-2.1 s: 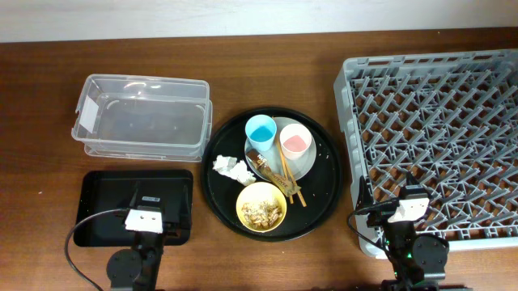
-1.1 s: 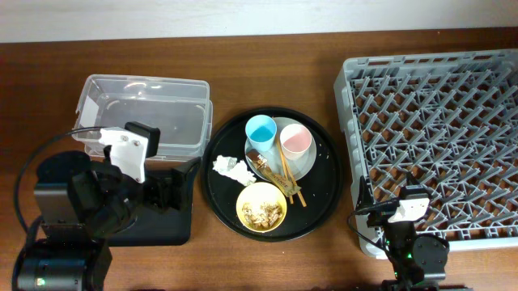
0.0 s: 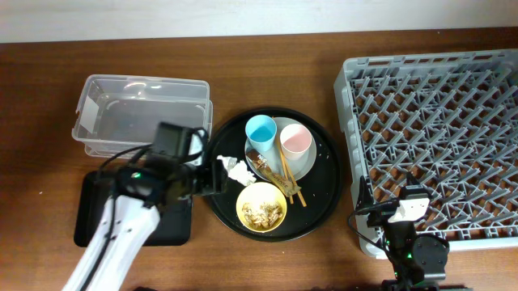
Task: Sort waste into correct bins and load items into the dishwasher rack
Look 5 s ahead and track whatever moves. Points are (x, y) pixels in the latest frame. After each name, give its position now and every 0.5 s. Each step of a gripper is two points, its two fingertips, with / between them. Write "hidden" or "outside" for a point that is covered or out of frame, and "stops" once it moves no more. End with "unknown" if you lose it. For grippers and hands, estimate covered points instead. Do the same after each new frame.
larger crumpled white tissue: (240, 172) (240, 172) (240, 172) (240, 172) (242, 172) (238, 164) (230, 152) (188, 126) (165, 120) (156, 120) (156, 120)
robot's left gripper: (198, 177)/(226, 175) (210, 170)/(237, 169) (212, 169)/(239, 168) (217, 173)/(235, 172) (212, 171)/(242, 169) (227, 172)/(228, 172) (230, 156)/(230, 156) (172, 117)/(172, 117) (152, 132)/(188, 119) (185, 176)/(226, 174) (228, 178)/(248, 181)

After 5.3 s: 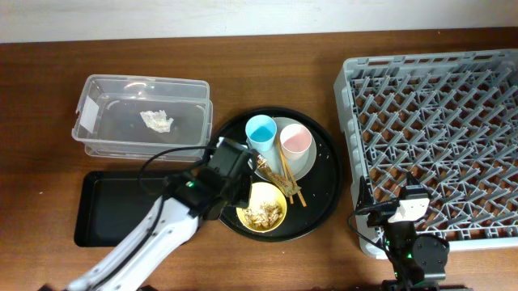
robot's left gripper: (227, 183)/(245, 186) (214, 167)/(234, 169) (216, 154)/(237, 157) (218, 159)/(234, 161) (210, 160)/(235, 165) (210, 149)/(237, 153) (217, 156)/(230, 158) (223, 151)/(223, 151) (174, 105)/(174, 105) (158, 113)/(188, 106) (174, 111)/(179, 110)

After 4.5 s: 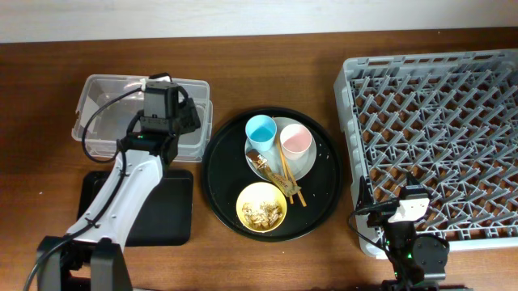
robot's left gripper: (158, 113)/(188, 106) (174, 111)/(179, 110) (172, 114)/(182, 111) (176, 114)/(186, 113) (183, 128)/(223, 130) (256, 175)/(292, 196) (269, 189)/(305, 211) (270, 193)/(306, 212) (285, 205)/(307, 217) (281, 216)/(298, 226) (261, 215)/(275, 222)

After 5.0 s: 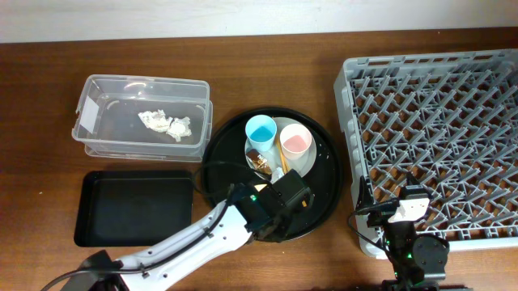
yellow bowl: (261, 207) (261, 207) (261, 207) (261, 207) (244, 198) (239, 196) (239, 196) (239, 196) (239, 196) (236, 192) (236, 192)
food scraps: hidden (261, 214) (261, 214) (261, 214) (244, 204) (240, 201) (240, 201) (240, 201) (240, 201) (237, 197) (237, 197)
robot's left gripper: (261, 215)/(275, 222) (237, 192)/(255, 197) (237, 197)/(251, 201) (231, 196)/(239, 198) (213, 195)/(219, 195) (213, 201)/(219, 200) (224, 180)/(235, 179) (253, 183)/(265, 182) (256, 186)/(263, 185) (254, 183)/(259, 182) (252, 180)/(258, 179)

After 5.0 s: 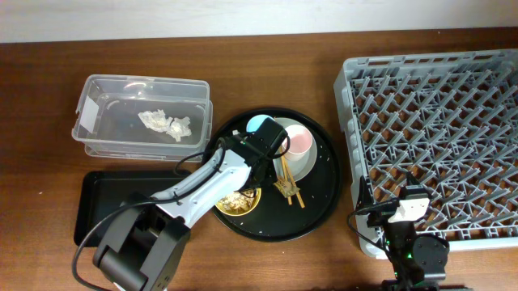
yellow bowl: (236, 192) (232, 185) (232, 185) (232, 186) (232, 188) (232, 189) (232, 189) (232, 189) (231, 189) (227, 179) (182, 176)
food scraps: (237, 197) (233, 191) (233, 191) (233, 192) (233, 194) (233, 195) (233, 195) (233, 195) (232, 195) hidden (152, 185)
robot's left gripper: (252, 180)/(258, 179) (254, 180)/(256, 179) (253, 182)/(255, 182) (254, 186)/(256, 186) (251, 187)/(255, 187) (252, 188)/(257, 188) (251, 187)/(257, 187) (252, 186)/(257, 186) (253, 184)/(253, 184) (253, 178)/(253, 178) (200, 174)/(200, 174)

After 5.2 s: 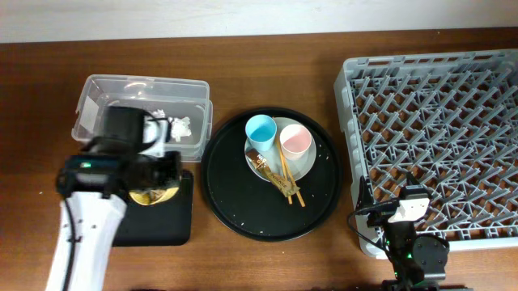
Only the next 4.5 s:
yellow bowl: (153, 179) (139, 191) (134, 186) (134, 179) (136, 179) (136, 179) (136, 180) (135, 181) (143, 187) (173, 180)
food scraps: (152, 185) (134, 198) (127, 192) (132, 196) (141, 212) stops
robot's left gripper: (177, 172)/(177, 172) (145, 180)/(145, 180) (133, 180)/(133, 180) (131, 177)/(131, 177) (133, 177)/(133, 177) (131, 177)/(131, 177) (130, 177)/(130, 177) (129, 177)/(129, 177) (132, 181)/(132, 181) (171, 173)/(171, 173)

